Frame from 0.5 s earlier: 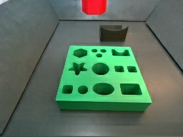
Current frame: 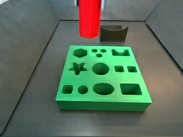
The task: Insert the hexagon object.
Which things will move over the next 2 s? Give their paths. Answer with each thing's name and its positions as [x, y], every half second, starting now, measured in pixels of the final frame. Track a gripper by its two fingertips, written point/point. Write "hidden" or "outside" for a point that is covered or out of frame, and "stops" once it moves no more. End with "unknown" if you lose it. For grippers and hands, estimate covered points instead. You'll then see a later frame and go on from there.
red hexagonal peg: [90, 16] [82, 31] [81, 39] [80, 44] [80, 49]
robot gripper: [77, 6]/[102, 11] [73, 27]/[91, 32] [72, 34]/[89, 39] [72, 40]/[89, 45] [72, 45]/[89, 50]

